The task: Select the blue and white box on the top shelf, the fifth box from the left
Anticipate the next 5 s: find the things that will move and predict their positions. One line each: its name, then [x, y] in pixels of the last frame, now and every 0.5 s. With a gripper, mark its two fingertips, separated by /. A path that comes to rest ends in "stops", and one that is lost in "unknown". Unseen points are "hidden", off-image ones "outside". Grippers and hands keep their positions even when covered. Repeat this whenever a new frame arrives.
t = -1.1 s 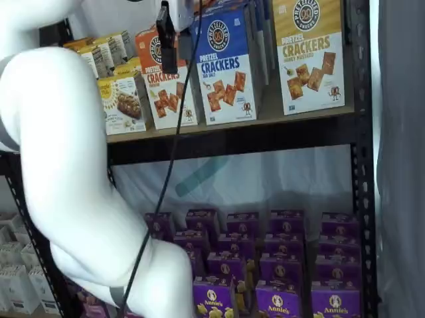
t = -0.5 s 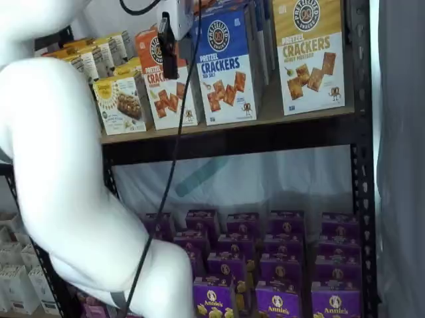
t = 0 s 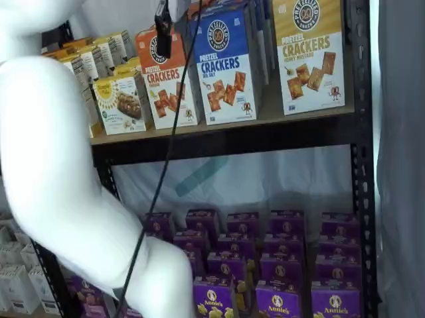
black two-finger gripper: [163, 57]/[170, 48] [170, 46]/[176, 38] [177, 35]/[182, 28] [186, 30]/[190, 24] [197, 32]/[200, 27] [206, 38]/[209, 31] [207, 44]/[211, 36] [206, 46]/[210, 38] [207, 46]/[211, 38] [209, 47]/[212, 40] [210, 48]/[214, 40]

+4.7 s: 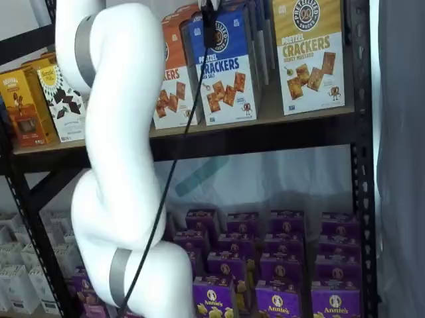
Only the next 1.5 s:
blue and white pretzel crackers box: [226, 66] [225, 67] [220, 66] [213, 68]
black two-finger gripper: [210, 48]/[213, 40] [211, 48]/[214, 40] [206, 45]/[211, 38] [199, 46]/[204, 39]

